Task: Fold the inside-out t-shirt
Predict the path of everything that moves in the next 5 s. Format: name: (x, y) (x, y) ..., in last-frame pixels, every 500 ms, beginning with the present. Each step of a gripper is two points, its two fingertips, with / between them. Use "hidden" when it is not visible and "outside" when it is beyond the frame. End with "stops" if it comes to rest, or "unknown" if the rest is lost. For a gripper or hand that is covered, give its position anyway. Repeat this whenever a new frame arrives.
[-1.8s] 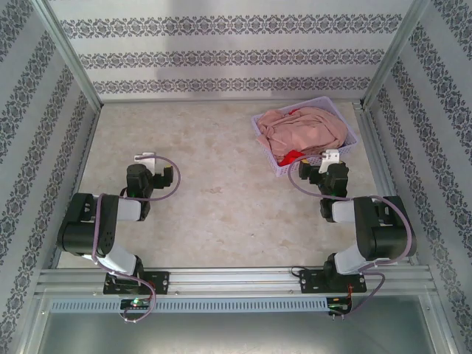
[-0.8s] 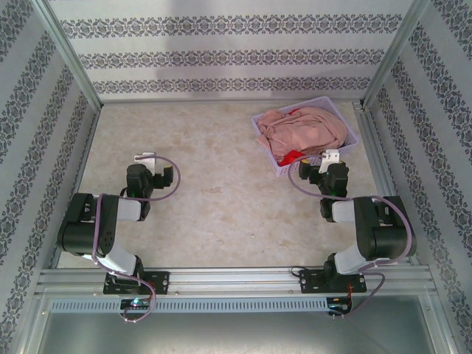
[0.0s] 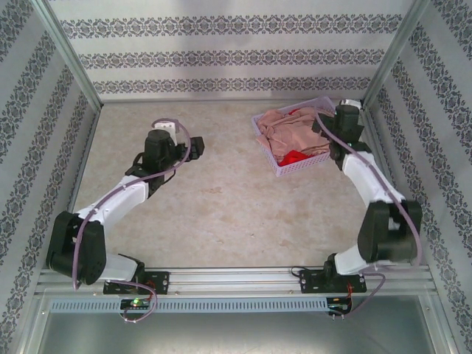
pink t-shirt: (302, 131) (294, 122) (243, 118) (204, 147) (199, 167) stops
lavender plastic basket: (305, 136) (305, 136) (305, 136) (305, 136) (307, 136) (310, 136) (311, 136) (322, 133) (326, 131) (344, 130) (344, 129)
red garment: (302, 136) (302, 136) (302, 136) (302, 136) (304, 137) (307, 138) (308, 138) (320, 134) (326, 133) (344, 132) (344, 132)
robot's left gripper: (178, 141)/(202, 139) (183, 149)/(206, 147) (154, 139)/(181, 133) (132, 148)/(160, 139) (162, 157)/(187, 152) (167, 160)/(192, 155) (172, 162)/(196, 158) (172, 162)/(196, 158) (173, 164)/(197, 160) (167, 166)/(192, 162) (170, 193)/(193, 190)
robot's right gripper: (322, 116)/(348, 124) (314, 120)/(315, 120) (249, 37)/(251, 36) (238, 139)/(260, 133) (257, 141)/(270, 136) (295, 154)/(316, 154) (323, 155)/(330, 158) (352, 139)/(358, 139) (284, 126)/(305, 123) (309, 137)/(324, 136) (228, 182)/(244, 170)

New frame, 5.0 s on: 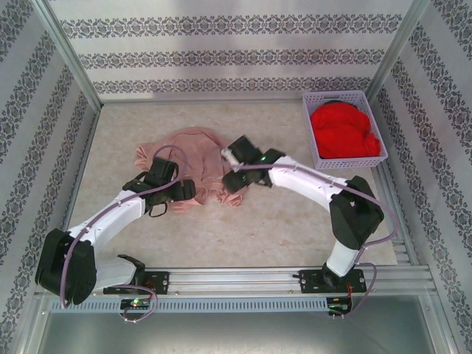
pink t-shirt: (199, 167) (199, 167) (211, 149) (223, 131) (233, 121) (233, 145) (231, 159) stops
robot's left gripper: (170, 193)/(194, 189) (186, 197)/(192, 197) (170, 131)/(171, 131) (148, 98)/(148, 98) (101, 93)/(102, 94) (170, 74)/(170, 74) (175, 109)/(195, 105) (170, 199)/(191, 194) (174, 214)/(191, 210) (177, 216)/(193, 214) (183, 216)/(194, 217)
robot's right gripper: (229, 180)/(245, 169) (228, 192)/(232, 189) (279, 104)/(280, 104) (321, 77)/(322, 77) (378, 80)/(379, 80) (330, 40)/(331, 40) (278, 107)/(293, 107) (274, 202)/(290, 203) (279, 208)/(288, 209) (283, 208)/(288, 209) (284, 209)/(288, 209)

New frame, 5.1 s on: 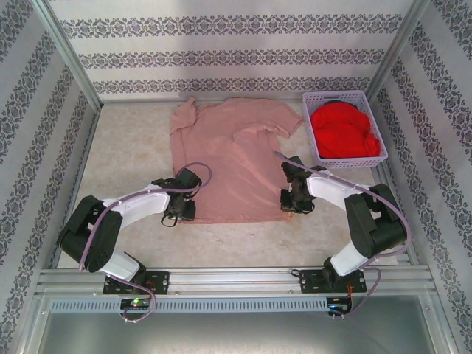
robot's left gripper: (184, 215)/(193, 216) (185, 213)/(188, 213) (181, 208)/(182, 208) (177, 195)/(177, 195) (174, 207)/(190, 206) (233, 205)/(241, 214) (244, 208)/(246, 211) (244, 206)/(245, 208) (244, 204)/(245, 205) (243, 187)/(243, 187) (241, 190)/(241, 191)
robot's right gripper: (285, 209)/(287, 209) (286, 208)/(287, 208) (287, 206)/(287, 206) (282, 176)/(283, 176) (283, 194)/(284, 194) (284, 191)/(285, 192) (285, 191)/(286, 191) (285, 191)/(286, 191) (285, 191)/(286, 191) (283, 180)/(297, 181) (264, 186)/(278, 184)

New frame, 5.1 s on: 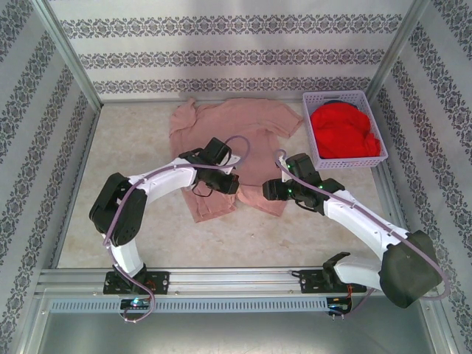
robot's left gripper: (239, 190)/(239, 190) (238, 190)/(241, 191) (240, 192)/(240, 192) (236, 176)/(237, 176) (231, 166)/(232, 166) (225, 153)/(225, 153) (224, 148)/(225, 148) (221, 149)/(221, 149) (223, 147)/(223, 147) (217, 146)/(218, 146) (222, 142)/(222, 142)
robot's right gripper: (264, 186)/(278, 184) (265, 186)/(278, 184) (265, 186)/(278, 184) (244, 198)/(253, 192) (227, 198)/(233, 194) (259, 190)/(260, 190) (228, 195)/(232, 192) (232, 174)/(234, 173) (215, 179)/(218, 177) (220, 160)/(225, 158) (222, 161)/(230, 158)

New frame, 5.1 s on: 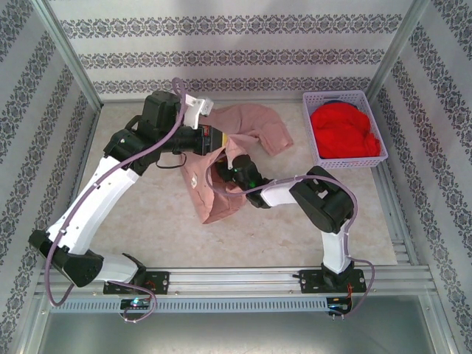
pink t-shirt: (228, 153) (236, 155) (239, 155) (236, 156) (222, 151) (220, 150) (220, 150) (220, 152) (224, 160) (217, 150) (224, 156)
robot's left gripper: (227, 140)/(228, 140) (236, 140)/(236, 141) (224, 126)/(224, 127) (228, 131)/(228, 131) (220, 108)/(220, 108) (191, 97)/(191, 97) (186, 95)/(186, 95) (173, 96)/(173, 96) (156, 115)/(156, 115) (160, 131)/(160, 130) (153, 163)/(163, 157)
robot's right gripper: (219, 158)/(227, 155) (222, 151)/(234, 148) (226, 161)/(239, 158) (219, 152)/(233, 149) (214, 156)/(233, 152) (217, 163)/(232, 160) (218, 166)/(230, 164) (226, 171)/(226, 171) (234, 175)/(234, 175) (225, 140)/(225, 140) (242, 119)/(242, 119)

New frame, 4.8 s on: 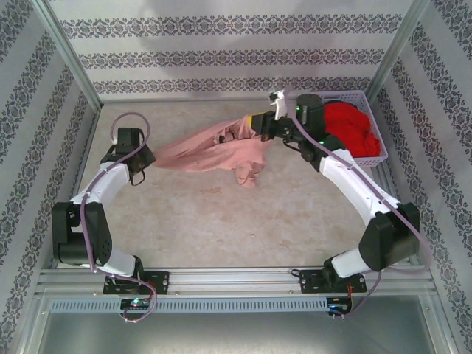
pink t-shirt: (222, 150) (227, 170) (227, 158) (238, 171) (244, 178) (250, 164) (243, 184) (243, 184) (244, 184) (245, 181) (240, 192)
robot's left gripper: (148, 157)/(148, 157) (188, 151)/(204, 148) (217, 149)/(217, 149) (191, 158)/(206, 154) (240, 172)/(245, 172) (205, 158)/(206, 158) (207, 172)/(207, 172) (207, 172)/(207, 172) (207, 172)/(207, 172) (202, 161)/(202, 161) (207, 203)/(207, 203)
robot's right gripper: (247, 117)/(247, 117) (236, 133)/(237, 133) (249, 125)/(249, 125) (261, 126)/(261, 126) (262, 132)/(262, 131) (285, 127)/(285, 127) (248, 191)/(260, 186) (238, 164)/(256, 156) (237, 163)/(237, 163) (248, 131)/(249, 131) (251, 195)/(263, 191)

